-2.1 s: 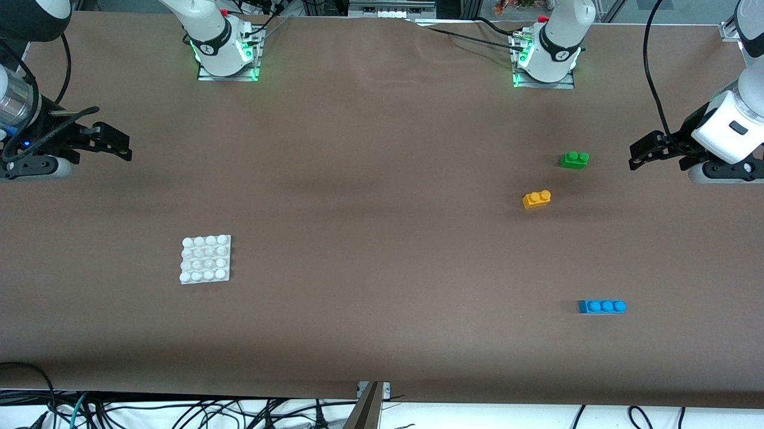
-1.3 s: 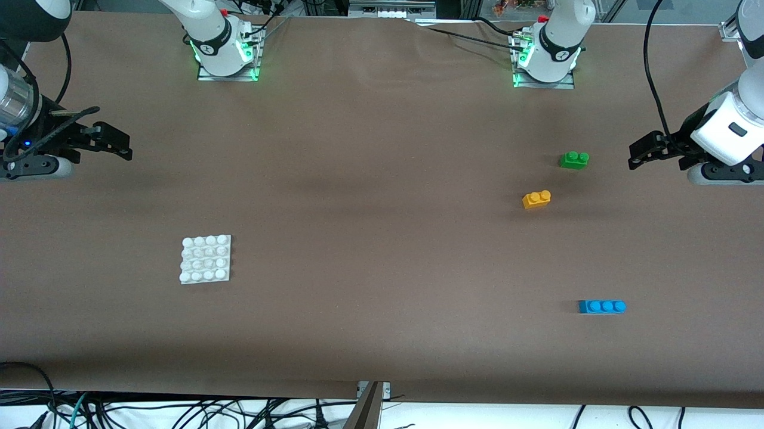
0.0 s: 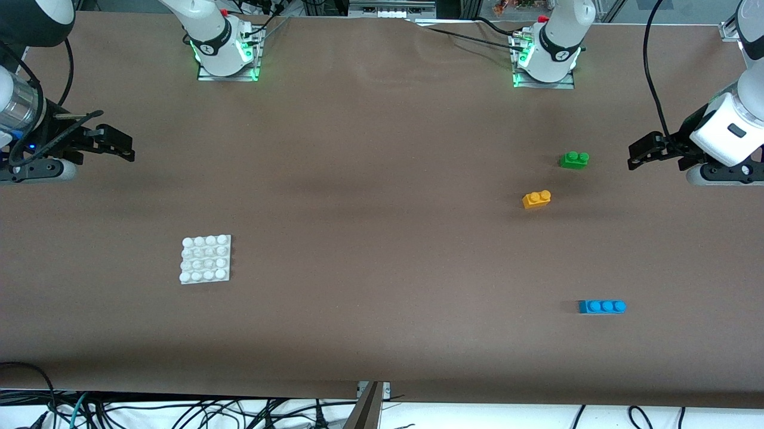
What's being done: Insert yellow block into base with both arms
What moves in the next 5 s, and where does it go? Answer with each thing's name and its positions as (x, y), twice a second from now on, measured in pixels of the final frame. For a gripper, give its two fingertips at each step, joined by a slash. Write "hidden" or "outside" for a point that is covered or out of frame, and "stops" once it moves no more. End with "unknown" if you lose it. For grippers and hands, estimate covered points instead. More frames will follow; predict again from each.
robot's right gripper: (84, 160)/(130, 157) (84, 160)/(131, 157) (85, 161)/(131, 157) (86, 162)/(133, 159) (131, 214)/(170, 211) (141, 249)/(176, 246) (152, 257)/(185, 255) (160, 261)/(192, 259) (165, 263)/(196, 262) (168, 265)/(199, 264) (171, 267)/(201, 265)

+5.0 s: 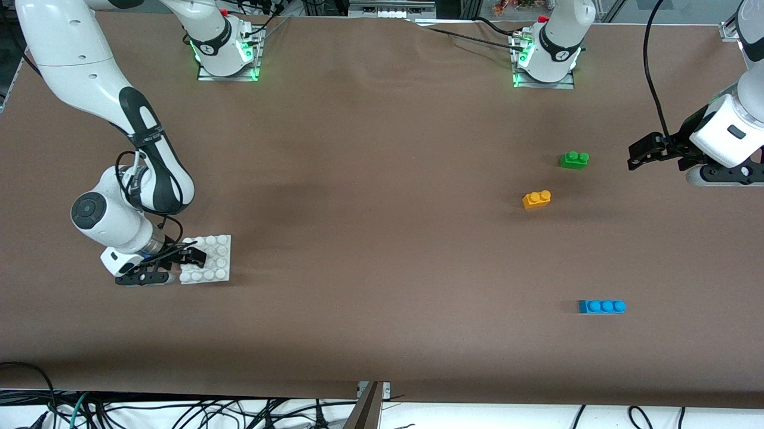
white studded base plate: (205, 259) (205, 259) (208, 260) (211, 261) (216, 262) (228, 262) (252, 261) (288, 258) (325, 257) (363, 245) (387, 239)
robot's right gripper: (171, 267)/(201, 265) (177, 267)/(204, 265) (182, 268)/(206, 266) (187, 270)/(204, 269) (193, 271)/(209, 269) (204, 270)/(221, 269) (228, 269)/(244, 269) (264, 265)/(280, 266) (302, 262)/(318, 264) (342, 249)/(358, 251) (361, 246)/(377, 247)

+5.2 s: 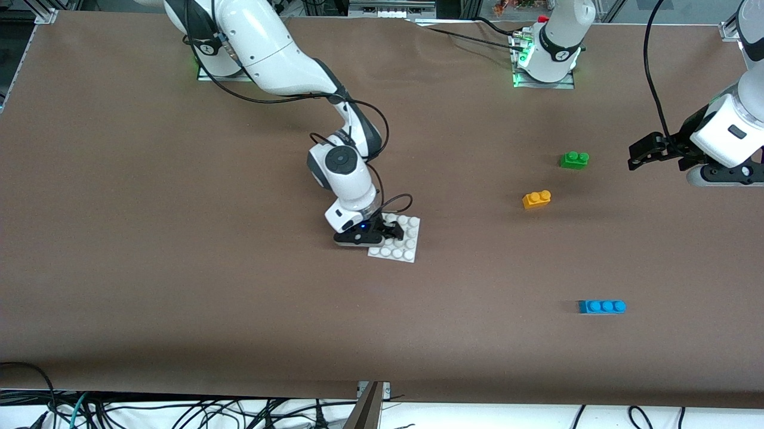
white studded base plate: (395, 237) (409, 233) (420, 231) stops
robot's left gripper: (632, 165)/(679, 165) (633, 165)/(679, 165) (633, 165)/(679, 165) (633, 165)/(679, 165) (630, 166)/(675, 164) (600, 173)/(639, 171) (545, 190)/(578, 188) (526, 200)/(558, 200) (520, 199)/(550, 199) (522, 201)/(543, 200) (515, 201)/(538, 199)
robot's right gripper: (371, 242)/(388, 243) (389, 234)/(406, 233) (386, 240)/(410, 240) (345, 252)/(379, 258) (224, 259)/(262, 261) (134, 201)/(174, 201) (123, 176)/(164, 175) (124, 194)/(166, 193) (120, 196)/(162, 196) (113, 197)/(155, 198) (102, 197)/(145, 199)

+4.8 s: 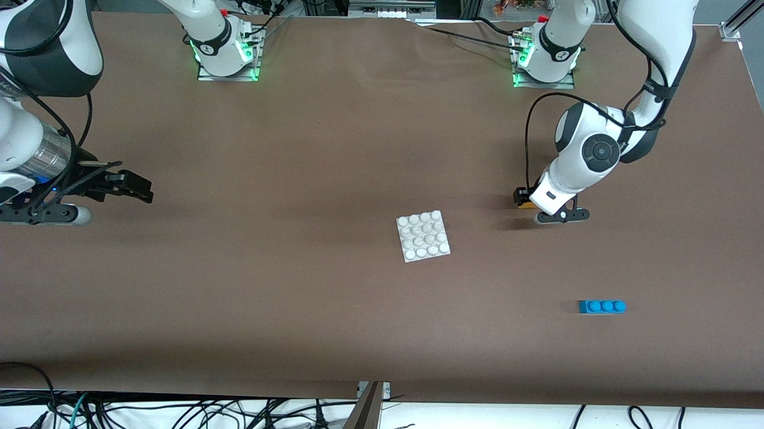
yellow block: (531, 200) hidden hidden hidden hidden hidden hidden hidden hidden hidden (423, 226)
robot's left gripper: (520, 202)/(542, 200) (495, 208)/(520, 206) (425, 224)/(448, 220) (416, 228)/(438, 225) (413, 231)/(435, 229) (412, 231)/(434, 228) (410, 230)/(432, 226) (411, 229)/(432, 225) (408, 229)/(434, 224) (413, 221)/(448, 213) (480, 196)/(521, 185)

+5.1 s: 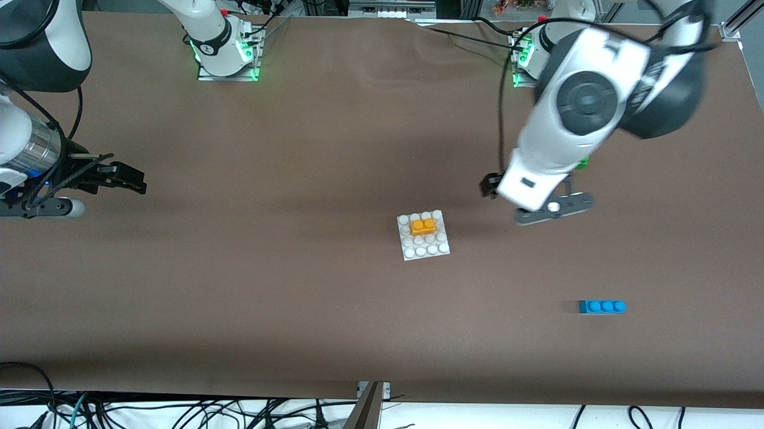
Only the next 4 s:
robot's left gripper: (491, 193)/(533, 183) (583, 184)/(629, 182) (605, 166)/(651, 170) (605, 164)/(651, 168) (612, 164)/(658, 167) (614, 165)/(660, 168) (620, 167)/(666, 169) stops

